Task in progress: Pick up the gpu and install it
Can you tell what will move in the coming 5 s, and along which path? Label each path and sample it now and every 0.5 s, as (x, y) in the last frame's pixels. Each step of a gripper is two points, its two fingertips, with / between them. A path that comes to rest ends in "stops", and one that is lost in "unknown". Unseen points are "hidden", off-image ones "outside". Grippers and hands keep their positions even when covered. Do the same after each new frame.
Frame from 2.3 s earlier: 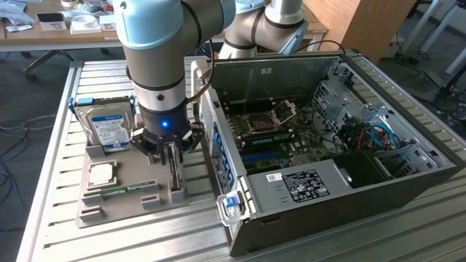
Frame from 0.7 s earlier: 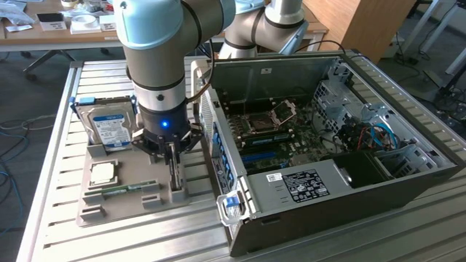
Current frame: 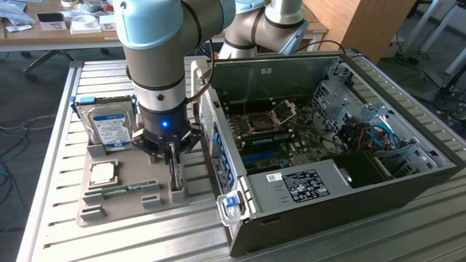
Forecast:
graphics card: (174, 164) (174, 164) (174, 164) (174, 164) (174, 163) (173, 161) (172, 155) (171, 148) (170, 140) (169, 133) (168, 123)
gripper: (178, 161)/(170, 162) (178, 161)/(170, 162) (178, 161)/(170, 162) (178, 161)/(170, 162) (178, 160)/(170, 161) (177, 156)/(169, 158) (177, 151)/(168, 152) (176, 144)/(167, 146) (175, 137)/(166, 138) (174, 129)/(165, 130) (173, 120)/(163, 122)

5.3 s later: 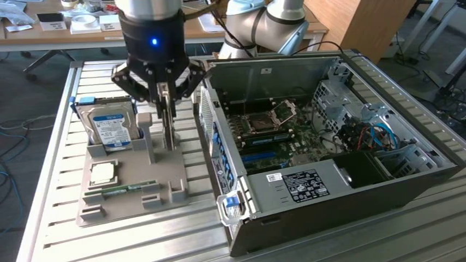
graphics card: (167, 116) (165, 106) (164, 98) (163, 94) (163, 91) (167, 90) (171, 89) (177, 89) (191, 88) (205, 86) (217, 85)
gripper: (173, 115)/(162, 116) (172, 106)/(161, 107) (171, 98)/(160, 99) (171, 95)/(159, 96) (170, 90)/(159, 91) (170, 89)/(159, 90) (173, 89)/(161, 90) (183, 88)/(172, 89) (195, 87)/(184, 88) (209, 85)/(198, 86) (222, 84)/(212, 85)

